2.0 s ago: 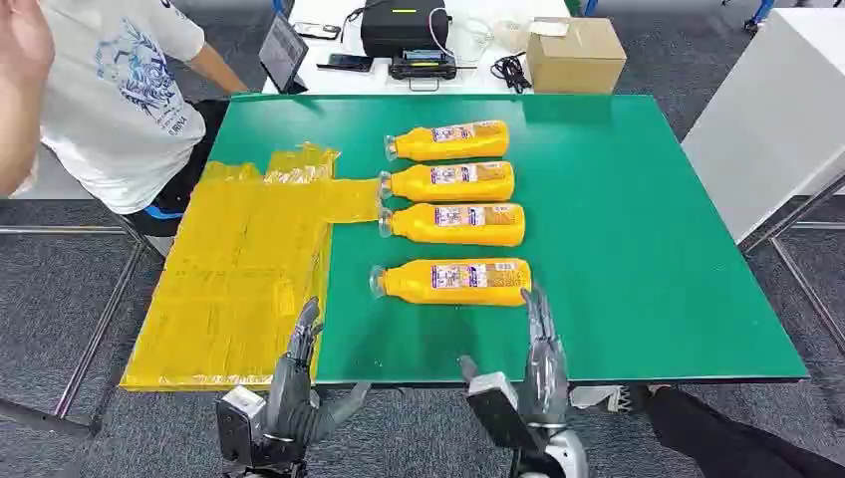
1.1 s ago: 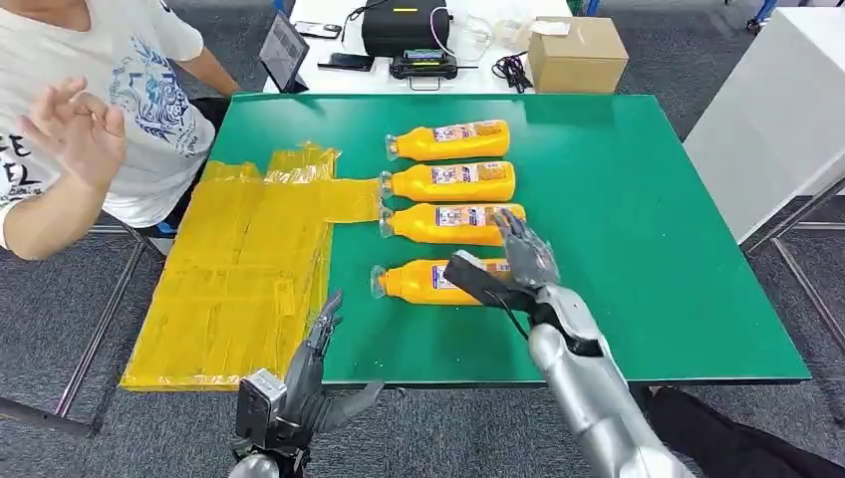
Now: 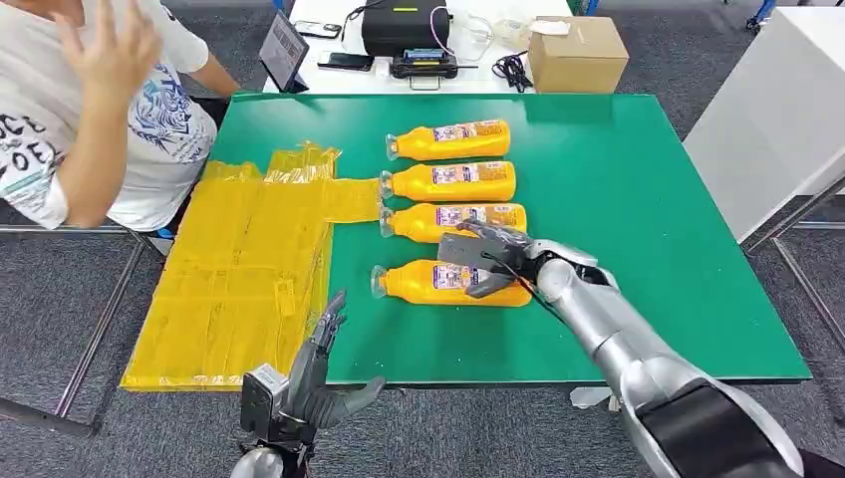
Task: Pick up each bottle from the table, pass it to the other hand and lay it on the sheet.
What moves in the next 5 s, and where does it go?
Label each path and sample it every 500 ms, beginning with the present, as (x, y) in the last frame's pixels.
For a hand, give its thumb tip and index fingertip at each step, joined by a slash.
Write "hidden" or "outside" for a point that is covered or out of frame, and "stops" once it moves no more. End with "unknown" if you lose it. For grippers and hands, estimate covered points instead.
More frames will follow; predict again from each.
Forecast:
orange detergent bottle: (452, 281) (452, 281) (452, 283) (452, 285) (446, 287) (420, 294) (422, 260) (500, 239) (484, 248) (429, 285) (365, 330)
orange detergent bottle: (453, 223) (453, 223) (453, 223) (453, 223) (453, 223) (453, 223) (453, 223) (453, 223) (453, 223) (460, 248) (469, 280)
left robot hand: (382, 379)/(342, 292) (380, 379)/(341, 294) (382, 381)/(342, 296) (383, 383)/(344, 298) (383, 384)/(345, 299) (384, 386)/(346, 300) (380, 388)/(341, 305) (360, 367)/(312, 293) (357, 366)/(314, 292) stops
right robot hand: (469, 292)/(461, 224) (485, 304)/(474, 235) (483, 316)/(469, 248) (481, 320)/(466, 255) (476, 321)/(462, 259) (452, 330)/(446, 275) (452, 304)/(457, 246) (487, 290)/(536, 234) (473, 305)/(525, 254) (430, 342)/(469, 287) (379, 386)/(402, 324)
human hand on the left: (153, 46)/(135, 3) outside outside outside outside outside outside outside (238, 55)/(209, 16) (296, 128)/(279, 110) (368, 219)/(367, 227)

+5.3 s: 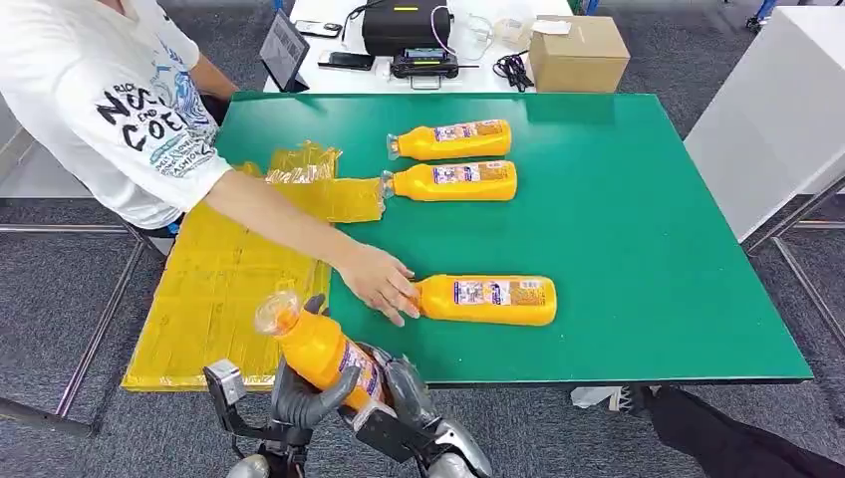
orange detergent bottle: (326, 357) (323, 359) (318, 360) (307, 354) (289, 346) (270, 329) (251, 306) (232, 283) (228, 284) (234, 290) (238, 291)
orange detergent bottle: (448, 181) (456, 181) (465, 222) (469, 239) stops
orange detergent bottle: (449, 140) (449, 140) (449, 140) (450, 142) (457, 163) (461, 178) stops
left robot hand: (354, 371)/(319, 297) (343, 368)/(321, 314) (337, 370)/(319, 314) (327, 360)/(306, 303) (313, 348)/(287, 291) (297, 334)/(278, 279) (281, 317)/(275, 265) (265, 300)/(272, 251) (260, 303)/(273, 255) (272, 304)/(278, 252) (285, 304)/(279, 240)
right robot hand: (349, 412)/(362, 346) (342, 412)/(354, 346) (338, 415)/(352, 345) (337, 409)/(358, 322) (353, 391)/(367, 298) (367, 375)/(387, 279) (374, 361)/(415, 257) (381, 347)/(443, 236) (376, 346)/(441, 229) (364, 352)/(422, 235) (357, 356)/(408, 236)
human hand on the left: (412, 273)/(420, 297) (403, 166)/(417, 174) (404, 187)/(421, 200) (398, 156)/(414, 168) (397, 148)/(409, 160) (352, 143)/(362, 155) (273, 115)/(284, 124) (195, 87)/(206, 94) (157, 86)/(170, 94) (156, 91)/(171, 102) (164, 102)/(178, 113)

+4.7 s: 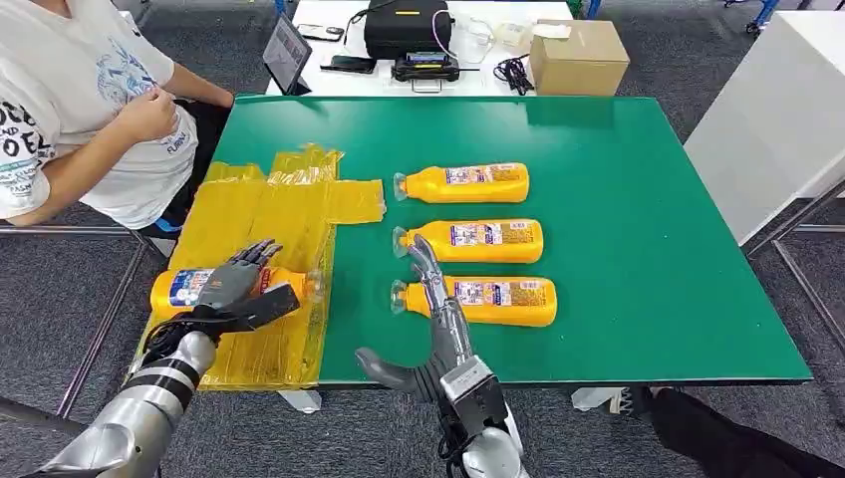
orange detergent bottle: (236, 290) (240, 292) (240, 291) (238, 291) (255, 191) (267, 159) stops
left robot hand: (280, 301)/(280, 246) (289, 307)/(278, 237) (273, 286)/(242, 227) (251, 272)/(193, 217) (265, 284)/(199, 224) (272, 290)/(209, 226) (280, 297)/(221, 232) (289, 306)/(235, 240) (297, 313)/(247, 246) (302, 315)/(252, 249) (307, 317)/(258, 252)
right robot hand: (360, 354)/(416, 238) (354, 357)/(403, 235) (361, 357)/(404, 241) (388, 350)/(416, 254) (427, 326)/(453, 248) (438, 322)/(461, 255) (456, 325)/(472, 257) (479, 328)/(485, 257) (496, 330)/(496, 259) (494, 330)/(492, 264) (492, 330)/(488, 270)
human hand on the left: (158, 90)/(173, 103) (168, 110)/(182, 119) (182, 206)/(190, 218) (173, 249)/(170, 272) (198, 169)/(202, 184) (205, 130)/(229, 147) (198, 91)/(213, 100) (189, 48)/(188, 45) (184, 25)/(170, 15) (191, 82)/(181, 83) (199, 139)/(193, 152)

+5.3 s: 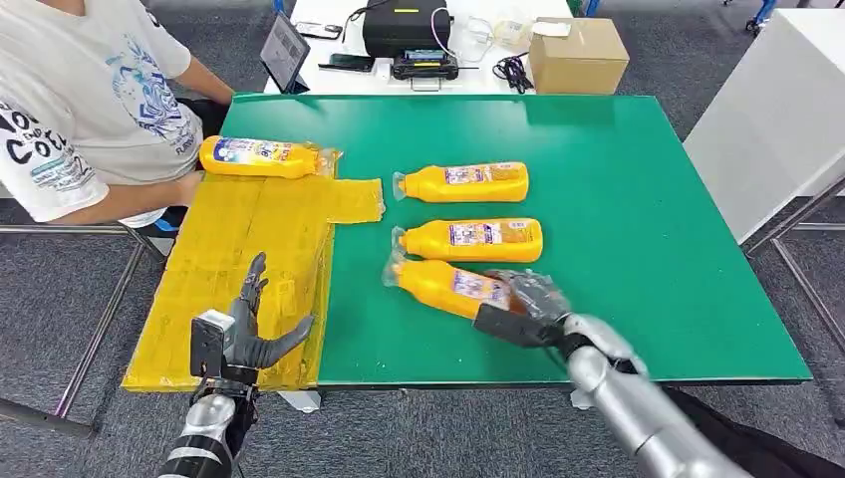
orange detergent bottle: (465, 292) (458, 235) (455, 247) (379, 304) (342, 325) (331, 336) (311, 325) (289, 309) (263, 288) (267, 261) (261, 276)
orange detergent bottle: (469, 239) (469, 239) (469, 239) (469, 239) (468, 274) (466, 287) stops
left robot hand: (310, 318)/(261, 254) (324, 325)/(282, 264) (338, 336)/(312, 262) (353, 350)/(331, 273) (359, 356)/(344, 268) (360, 361)/(348, 280) (344, 344)/(326, 276) (323, 322)/(297, 267) (298, 294)/(268, 248) (285, 290)/(280, 227) (275, 298)/(291, 247)
right robot hand: (491, 330)/(486, 273) (468, 291)/(508, 227) (459, 308)/(501, 245) (396, 361)/(421, 296) (372, 390)/(383, 315) (355, 396)/(373, 324) (355, 387)/(376, 308) (359, 376)/(383, 285) (380, 358)/(400, 255) (444, 330)/(432, 231) (446, 324)/(430, 226)
human hand on the right: outside outside (198, 82)/(219, 96) (336, 202)/(380, 193) (381, 283)/(430, 277) (377, 295)/(425, 294) (318, 208)/(349, 205) (246, 98)/(257, 92) outside outside outside

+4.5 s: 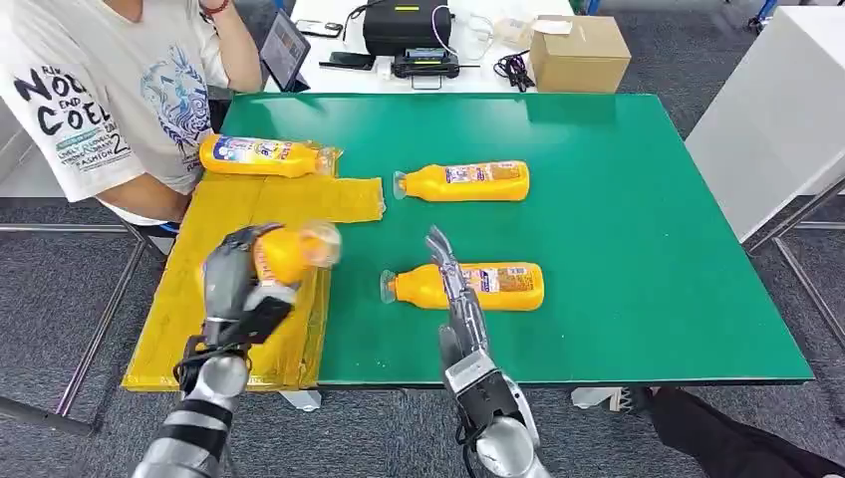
orange detergent bottle: (267, 261) (261, 276) (260, 289) (262, 289) (264, 289) (264, 289) (264, 289) (264, 289) (258, 237) (261, 191) (263, 182)
left robot hand: (285, 290)/(280, 227) (275, 298)/(291, 247) (275, 312)/(292, 265) (288, 313)/(294, 254) (297, 312)/(297, 246) (280, 289)/(275, 236) (263, 266)/(213, 215) (262, 261)/(183, 206) (276, 266)/(202, 207) (286, 271)/(218, 214) (292, 273)/(228, 215)
right robot hand: (444, 330)/(432, 231) (446, 324)/(430, 226) (446, 324)/(429, 226) (436, 320)/(418, 232) (425, 317)/(408, 239) (409, 320)/(405, 246) (421, 310)/(440, 241) (444, 297)/(475, 235) (459, 313)/(471, 244) (468, 319)/(470, 247) (475, 317)/(471, 253)
human hand on the left: outside outside outside outside outside outside outside (195, 176)/(207, 192) (201, 197)/(201, 219) (205, 161)/(222, 180) (316, 155)/(329, 171)

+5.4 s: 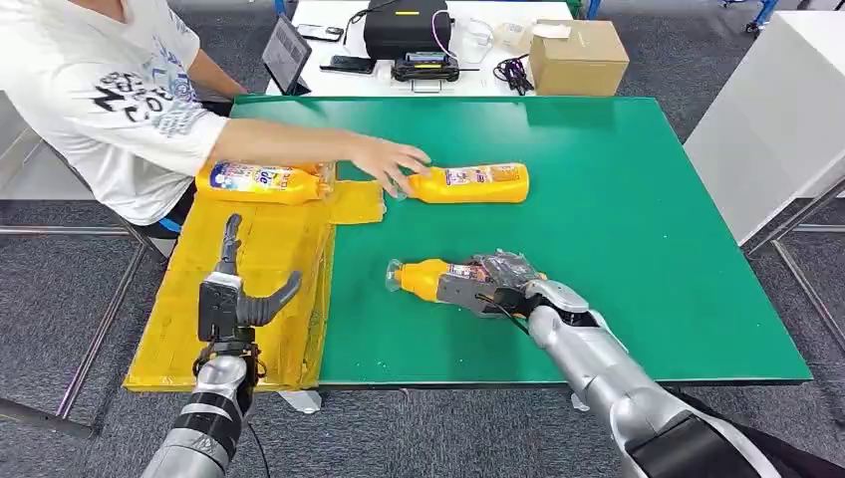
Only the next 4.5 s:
orange detergent bottle: (466, 283) (470, 255) (478, 220) (481, 234) (436, 257) (391, 280) (347, 312) (330, 324) (321, 331) (317, 331)
orange detergent bottle: (462, 182) (475, 217) (481, 276) (481, 302) stops
left robot hand: (297, 273)/(236, 215) (301, 278)/(242, 223) (310, 287)/(262, 232) (329, 309)/(299, 243) (353, 337)/(328, 260) (378, 366)/(357, 277) (369, 359)/(350, 274) (359, 353)/(340, 284) (350, 347)/(330, 298) (346, 346)/(326, 296)
right robot hand: (481, 314)/(473, 259) (480, 290)/(490, 236) (480, 262)/(517, 207) (479, 277)/(519, 221) (437, 303)/(471, 244) (396, 329)/(422, 268) (367, 363)/(377, 297) (354, 374)/(354, 302) (343, 380)/(335, 301) (338, 383)/(333, 298)
human hand on the left: (425, 158)/(429, 172) (440, 193)/(450, 211) (442, 252)/(454, 273) (405, 260)/(410, 283) (303, 212)/(305, 234) (201, 165)/(201, 185) (199, 174)/(196, 191) stops

